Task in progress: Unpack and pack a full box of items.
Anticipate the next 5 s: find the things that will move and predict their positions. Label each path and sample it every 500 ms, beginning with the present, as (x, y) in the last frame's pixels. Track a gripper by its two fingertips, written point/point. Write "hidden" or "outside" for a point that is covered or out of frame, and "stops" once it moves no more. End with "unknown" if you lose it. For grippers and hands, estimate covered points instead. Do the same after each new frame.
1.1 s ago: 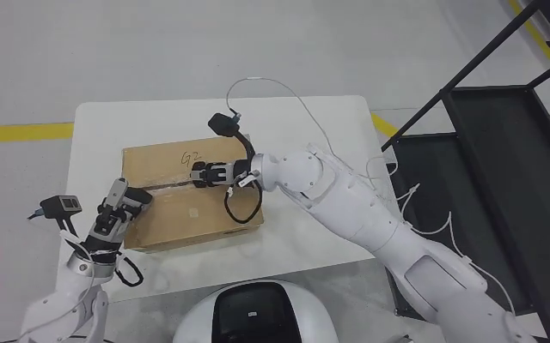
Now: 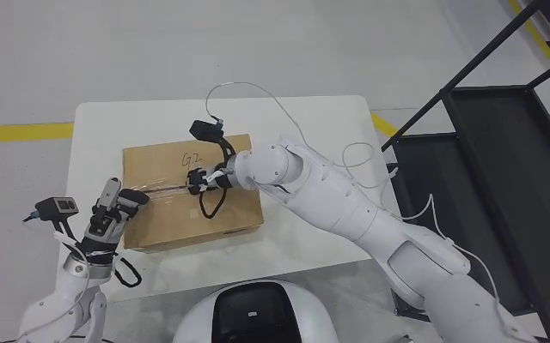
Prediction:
robot's left gripper: (140, 186)/(113, 182) (125, 184)/(94, 178) (123, 183)/(91, 177) (119, 183)/(86, 177) (87, 185)/(47, 179) (66, 190)/(19, 184) (55, 194)/(4, 189) (56, 194)/(4, 188) (60, 191)/(9, 184) (63, 190)/(16, 181) (65, 189)/(19, 180)
robot's right gripper: (183, 183)/(183, 183) (209, 176)/(209, 176) (230, 172)/(231, 172) (240, 166)/(241, 166) (243, 154)/(250, 155) (183, 191)/(183, 191) (138, 193)/(139, 193) (135, 182)/(136, 182) (152, 185)/(152, 185) (178, 185)/(178, 185) (223, 170)/(223, 170)

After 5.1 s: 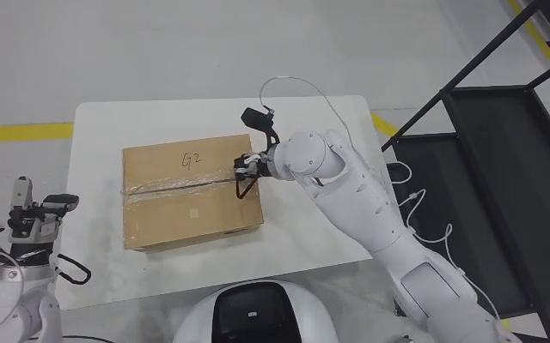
robot's left gripper: (65, 189)/(20, 180) (63, 191)/(17, 182) (60, 192)/(13, 184) (65, 190)/(20, 182) (65, 190)/(20, 181) (68, 189)/(27, 181) (68, 188)/(28, 180) (32, 194)/outside outside/(22, 187) outside/(21, 186) outside/(21, 186)
robot's right gripper: (230, 168)/(231, 168) (201, 180)/(201, 180) (170, 179)/(171, 179) (197, 178)/(198, 178) (219, 168)/(219, 168) (261, 121)/(261, 121) (270, 132)/(302, 120) (295, 136)/(345, 128) (309, 139)/(358, 134) stops

